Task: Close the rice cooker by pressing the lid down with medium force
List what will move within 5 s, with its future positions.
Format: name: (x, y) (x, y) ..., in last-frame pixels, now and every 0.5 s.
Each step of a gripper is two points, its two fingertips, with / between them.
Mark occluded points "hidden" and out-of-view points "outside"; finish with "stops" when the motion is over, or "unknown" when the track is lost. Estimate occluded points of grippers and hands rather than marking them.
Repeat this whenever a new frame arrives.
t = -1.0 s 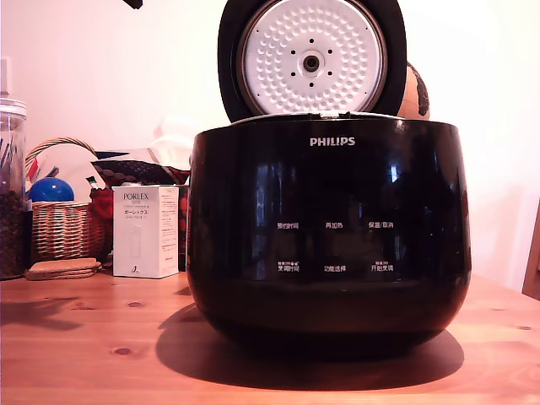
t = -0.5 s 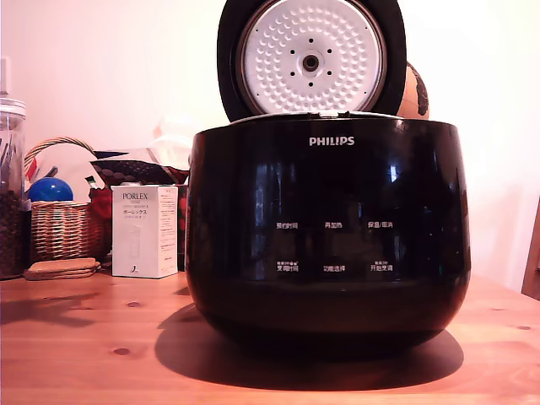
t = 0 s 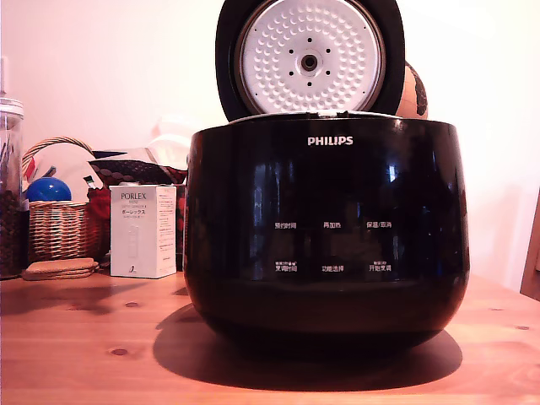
black rice cooker lid: (310, 52) (310, 52) (312, 50) (317, 46) (320, 46) (320, 48) (321, 51) (323, 64) (325, 76) (326, 85) (326, 90)
black robot gripper: outside outside (286, 43)/(278, 43) (295, 47)/(287, 47) (301, 46)/(293, 46) outside outside outside (307, 56)/(297, 57) (308, 61)/(298, 63) (310, 71)/(299, 72)

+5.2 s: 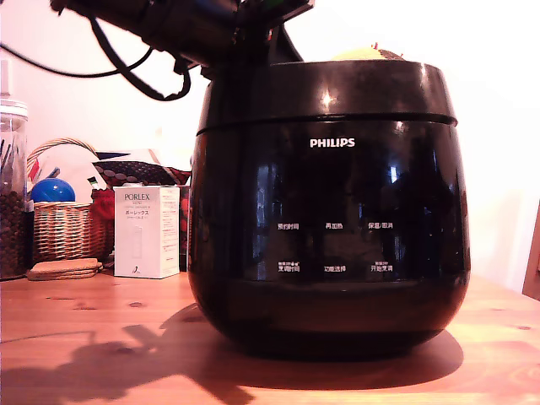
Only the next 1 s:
black robot gripper: (310, 74)/(300, 76) (295, 75)/(285, 77) (273, 70)/(263, 72)

